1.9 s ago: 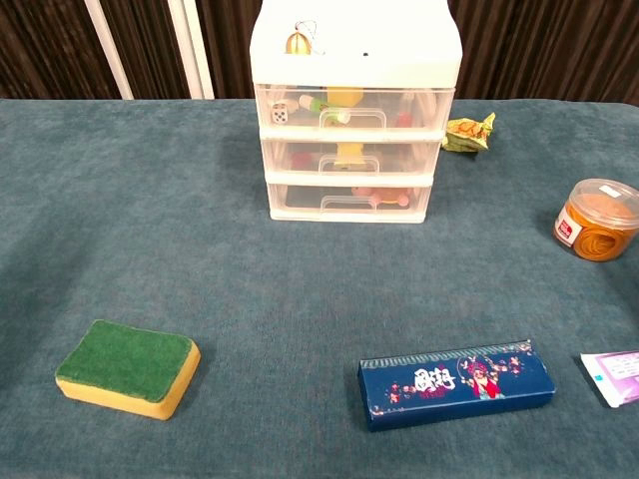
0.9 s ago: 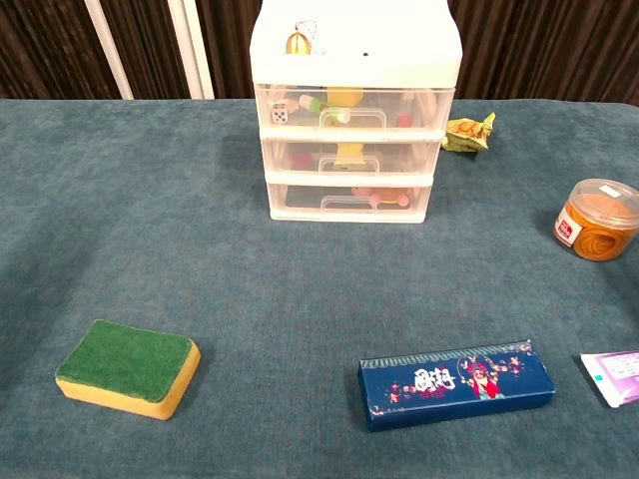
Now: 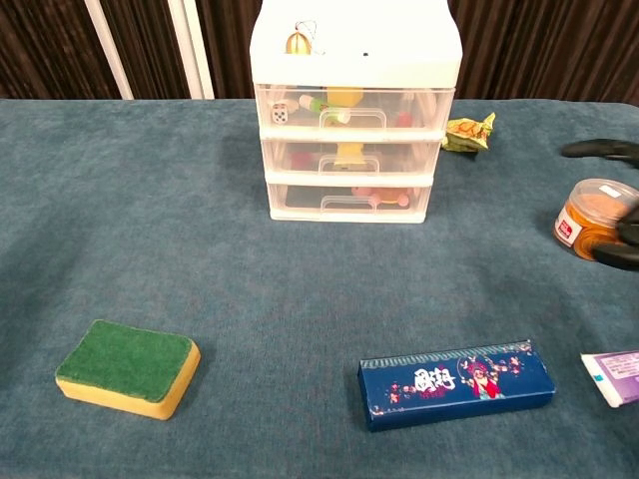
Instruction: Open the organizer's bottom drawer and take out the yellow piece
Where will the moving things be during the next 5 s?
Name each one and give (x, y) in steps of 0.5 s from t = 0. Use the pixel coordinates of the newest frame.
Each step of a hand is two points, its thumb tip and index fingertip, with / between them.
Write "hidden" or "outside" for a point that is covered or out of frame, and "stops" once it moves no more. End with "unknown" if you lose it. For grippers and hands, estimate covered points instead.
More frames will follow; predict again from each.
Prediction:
clear plastic drawer: (349, 158) (349, 158) (349, 158) (349, 158) (349, 158) (349, 158) (349, 158) (346, 157) (345, 160) (343, 165) (342, 170)
small yellow packet: (349, 155) (349, 155) (349, 155) (349, 155) (349, 155) (349, 155) (349, 155) (346, 155) (345, 158) (344, 163) (343, 170)
five-fingered robot hand: (594, 251)/(562, 151) (436, 232)/(419, 176) (393, 219)/(382, 171) (366, 216)/(359, 173) (342, 211)/(338, 172) (329, 206)/(326, 169) (323, 207)/(321, 171) (318, 208)/(318, 170) (318, 214)/(315, 177) (318, 223)/(312, 185) (319, 236)/(310, 198)

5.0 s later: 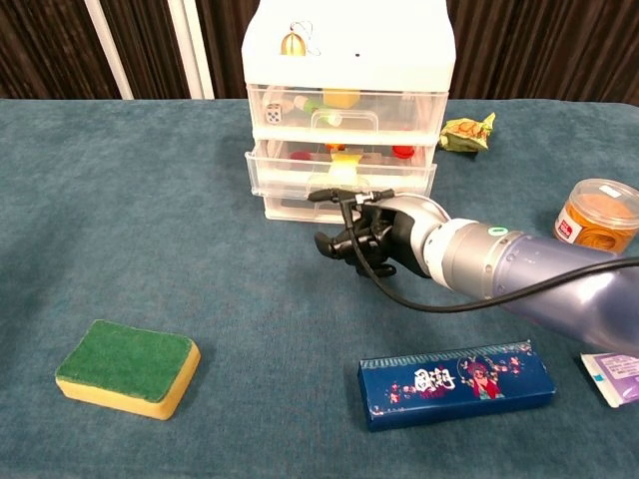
clear plastic drawer: (342, 170) (343, 170) (343, 170) (343, 170) (343, 170) (343, 170) (343, 171) (342, 174) (341, 175) (341, 178) (341, 183)
small yellow packet: (343, 170) (343, 171) (343, 171) (343, 171) (343, 171) (343, 171) (343, 173) (341, 178) (340, 180) (340, 185) (341, 192)
five-fingered robot hand: (319, 236)/(310, 198) (325, 240)/(313, 202) (333, 238)/(312, 195) (356, 212)/(334, 161) (356, 199)/(336, 150) (355, 198)/(337, 151) (355, 201)/(336, 161) (350, 203)/(329, 173) (332, 204)/(313, 176) (332, 210)/(310, 185) (336, 217)/(313, 193)

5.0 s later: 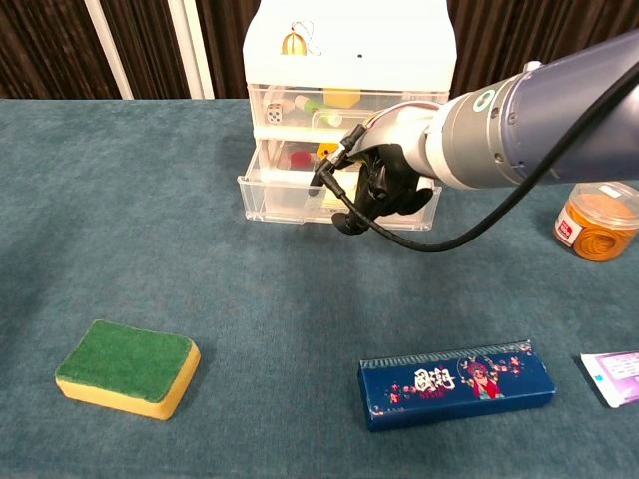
clear plastic drawer: (341, 183) (341, 188) (342, 191) (342, 195) stops
small yellow packet: (341, 192) (341, 199) (343, 203) (343, 208) stops
five-fingered robot hand: (336, 217)/(313, 193) (338, 226)/(312, 203) (343, 232)/(314, 209) (343, 238)/(313, 216) (344, 241)/(314, 219) (342, 211)/(311, 167) (346, 166)/(292, 98) (349, 173)/(282, 113) (348, 189)/(281, 138) (361, 195)/(291, 148) (372, 208)/(298, 169)

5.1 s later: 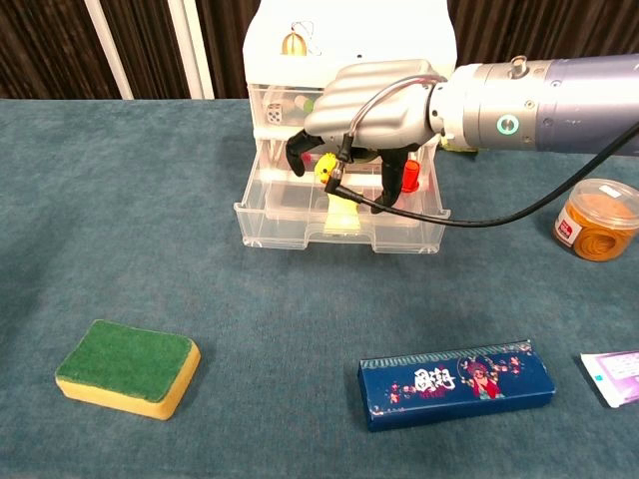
small yellow packet: (343, 212) (343, 212) (343, 212) (343, 212) (343, 212) (341, 212) (337, 212) (338, 211) (335, 199) (338, 152) (472, 158)
five-fingered robot hand: (374, 211)/(300, 174) (374, 212)/(298, 184) (376, 218)/(312, 196) (371, 219)/(308, 202) (366, 218)/(318, 205) (361, 216)/(320, 205) (355, 215)/(321, 206) (356, 215)/(323, 206) (352, 211)/(318, 196) (357, 160)/(324, 138) (491, 167)/(455, 147)

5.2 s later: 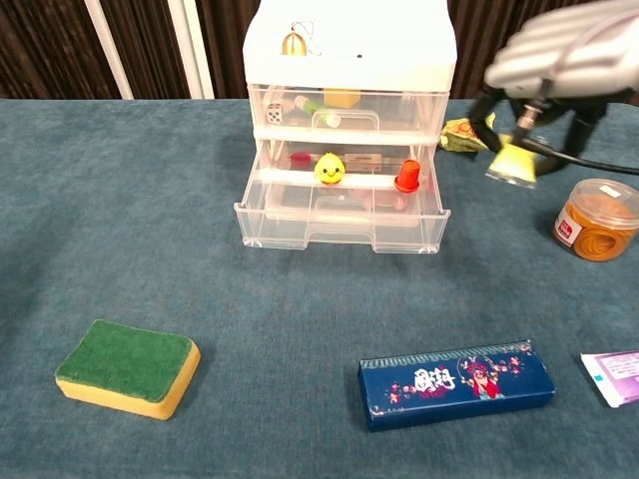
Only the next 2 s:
small yellow packet: (516, 161) (540, 217) (534, 254) (532, 262) (532, 262)
five-fingered robot hand: (536, 170)/(499, 150) (560, 226)/(526, 210) (561, 254)/(504, 228) outside outside

